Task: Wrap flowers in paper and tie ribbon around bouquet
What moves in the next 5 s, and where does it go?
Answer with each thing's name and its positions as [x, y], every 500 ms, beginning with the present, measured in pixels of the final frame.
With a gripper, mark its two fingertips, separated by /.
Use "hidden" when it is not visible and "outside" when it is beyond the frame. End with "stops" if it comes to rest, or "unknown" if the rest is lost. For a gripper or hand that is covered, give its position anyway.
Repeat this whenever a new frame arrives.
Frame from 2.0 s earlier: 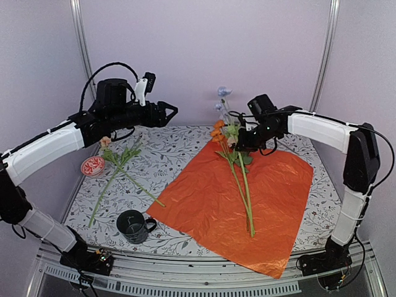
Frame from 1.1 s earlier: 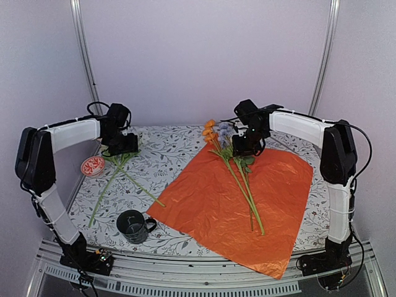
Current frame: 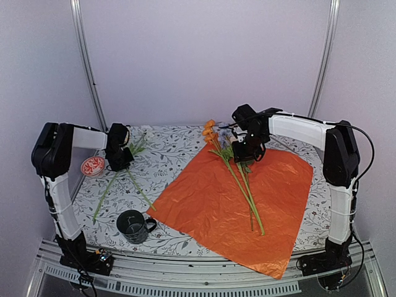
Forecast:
peach flower stem: [127, 171] [139, 133] [175, 91] [208, 100] [229, 106] [236, 151] [231, 170] stops
white flower stem: [119, 171] [121, 173] [121, 173] [121, 173] [121, 173] [121, 173] [121, 173] [121, 173] [125, 173] [133, 149] [141, 91]
robot's left gripper: [127, 167]/[128, 167] [132, 144]/[133, 144] [180, 96]/[181, 97] [214, 121]/[214, 122] [176, 108]/[193, 108] [144, 136]/[162, 133] [132, 154]/[152, 154] [117, 168]/[134, 170] [127, 168]/[135, 168] [131, 162]/[131, 162] [141, 86]/[142, 86]
robot's right gripper: [235, 161]/[243, 160] [235, 157]/[244, 156] [214, 103]/[218, 99] [199, 93]/[198, 93] [221, 90]/[221, 90] [231, 157]/[232, 157] [227, 150]/[237, 148] [222, 151]/[232, 147] [223, 159]/[233, 155] [224, 153]/[235, 148] [205, 129]/[215, 125]

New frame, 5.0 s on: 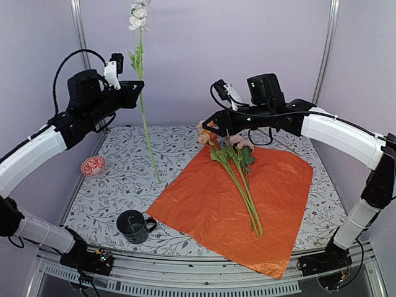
orange wrapping paper: [240, 201] [240, 201] [240, 201] [240, 201] [240, 201] [238, 199] [236, 197] [233, 194] stops
white flower stem: [142, 87] [175, 110] [207, 133] [235, 155] [235, 170] [235, 169] [236, 166] stops
robot's left gripper: [144, 85]/[145, 85] [185, 95]/[185, 95] [185, 101]/[192, 103] [187, 171]/[201, 179] [174, 227]/[182, 233] [174, 232]/[182, 239] [166, 209]/[175, 214] [159, 191]/[168, 196] [164, 169]/[180, 178] [156, 167]/[173, 176] [161, 170]/[176, 183]
robot's right gripper: [202, 127]/[213, 123] [181, 123]/[185, 119] [191, 123]/[191, 123] [238, 166]/[239, 166] [237, 175]/[247, 172] [249, 170]/[260, 167] [262, 185]/[271, 184] [255, 181]/[264, 182] [231, 218]/[243, 209] [213, 258]/[226, 243] [218, 251]/[219, 250]

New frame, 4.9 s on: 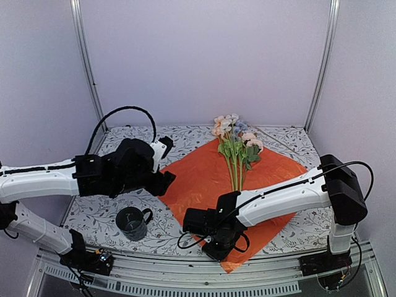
orange wrapping paper: [233, 194] [233, 191] [233, 190] [233, 190] [233, 190] [233, 188] stops
robot's left gripper: [159, 167]/[175, 178] [182, 215]/[186, 234] [198, 234]/[196, 249] [206, 225]/[205, 238] [207, 234]/[207, 235] [207, 231]/[207, 232] [203, 213]/[203, 213] [203, 209]/[203, 210] [203, 209]/[203, 209] [199, 206]/[201, 216] [192, 223]/[194, 231]
robot's right gripper: [218, 253]/[220, 251] [220, 242]/[220, 241] [216, 243]/[216, 243] [216, 242]/[216, 242] [214, 240]/[214, 240] [216, 219]/[224, 212] [235, 215]/[242, 206] [238, 216]/[244, 209] [233, 225]/[237, 220] [238, 214]/[238, 214] [244, 224]/[244, 224]

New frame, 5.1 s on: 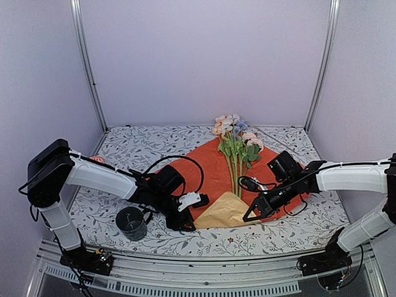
robot's left gripper: [193, 222]/[195, 231] [196, 212]/[199, 221] [200, 214]/[201, 216] [201, 218]/[201, 218] [200, 218]/[201, 218] [200, 218]/[200, 218] [200, 218]/[200, 218] [199, 217]/[199, 218] [199, 217]/[200, 217] [195, 193]/[201, 201] [223, 219]/[226, 223]
robot's right gripper: [245, 219]/[245, 219] [247, 209]/[247, 209] [245, 205]/[245, 205] [250, 198]/[258, 197] [240, 214]/[242, 213] [256, 221]/[256, 221] [273, 219]/[273, 219] [245, 209]/[245, 209] [255, 224]/[255, 224] stops

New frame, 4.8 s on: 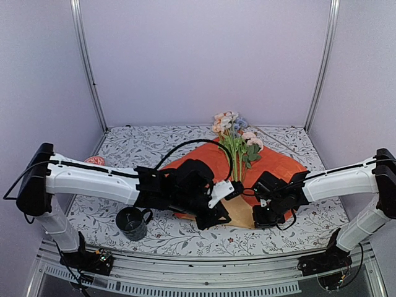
robot's left gripper: [226, 214]/[229, 220] [214, 215]/[217, 218] [196, 219]/[199, 221] [195, 217]/[199, 220] [227, 213]/[230, 218] [207, 207]/[213, 224] [220, 215]/[222, 219] [223, 206]/[223, 207] [219, 210]/[219, 210] [214, 204]/[220, 210] [212, 175]/[222, 187]
robot's right gripper: [256, 225]/[257, 225] [257, 227]/[257, 227] [260, 228]/[260, 228] [264, 230]/[264, 230] [263, 229]/[264, 229] [263, 229]/[263, 229] [263, 229]/[263, 229] [253, 219]/[255, 219] [242, 210]/[244, 210] [247, 220]/[248, 220] [246, 219]/[247, 219]

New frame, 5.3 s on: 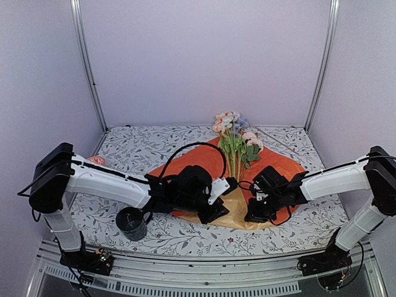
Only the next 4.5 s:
robot's left gripper: [222, 203]/[228, 212] [227, 198]/[234, 206] [227, 200]/[233, 207] [222, 201]/[230, 207] [222, 201]/[230, 207] [223, 201]/[231, 207] [231, 198]/[240, 207] [233, 197]/[242, 204] stops
robot's right gripper: [246, 219]/[247, 219] [247, 218]/[249, 219] [251, 196]/[273, 203] [255, 221]/[272, 233] [256, 223]/[266, 231] [264, 226]/[265, 227] [269, 218]/[269, 218] [266, 208]/[268, 209] [259, 221]/[277, 225] [268, 213]/[282, 222]

